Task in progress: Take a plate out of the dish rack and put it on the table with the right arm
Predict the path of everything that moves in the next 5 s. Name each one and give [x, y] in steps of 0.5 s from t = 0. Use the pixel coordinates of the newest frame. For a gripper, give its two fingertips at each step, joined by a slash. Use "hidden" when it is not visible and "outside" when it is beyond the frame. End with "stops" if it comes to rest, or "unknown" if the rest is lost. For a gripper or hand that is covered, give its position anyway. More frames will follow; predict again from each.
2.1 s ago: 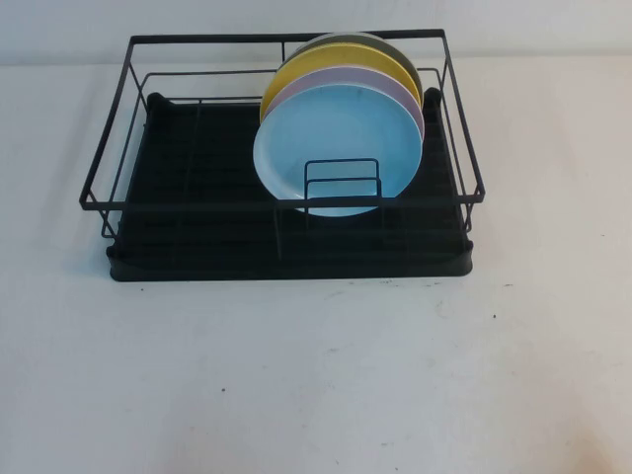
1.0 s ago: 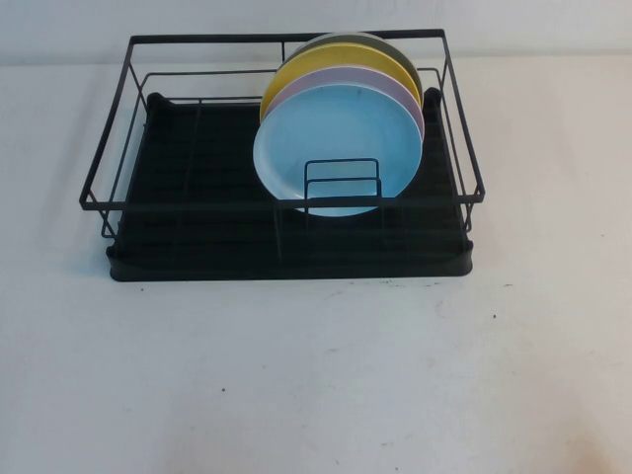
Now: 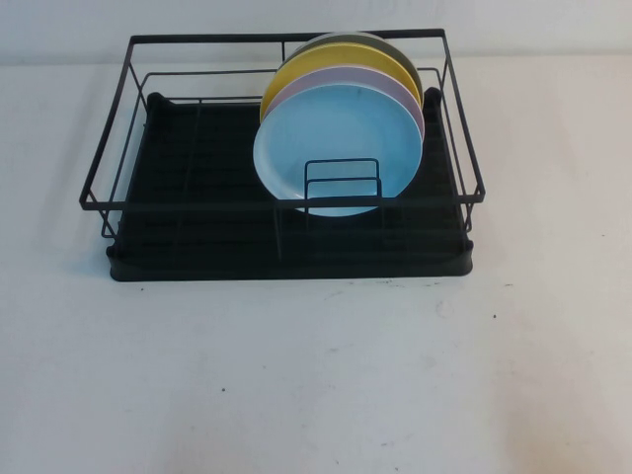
light blue plate: [338, 150] [338, 150] [338, 150] [338, 150] [338, 150] [338, 150] [338, 150] [338, 150] [338, 150] [336, 133] [351, 90]
robot's right gripper: outside [622, 285]/[622, 285] [455, 171]/[455, 171] [370, 103]/[386, 90] [365, 98]/[384, 73] [368, 107]/[386, 82] [361, 87]/[376, 60] [364, 111]/[379, 85] [368, 118]/[381, 97] [376, 81]/[380, 74] outside

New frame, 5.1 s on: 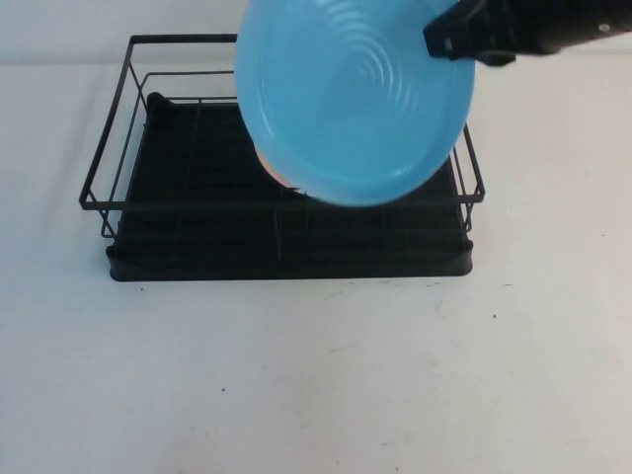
light blue plate: [354, 81] [320, 317] [322, 338] [324, 345] stops
robot's right gripper: [434, 43]/[441, 40] [392, 295]/[399, 295] [391, 334]/[397, 336] [389, 340]/[413, 346] [418, 331]/[424, 332] [500, 348]/[500, 348] [621, 299]/[621, 299] outside outside outside outside

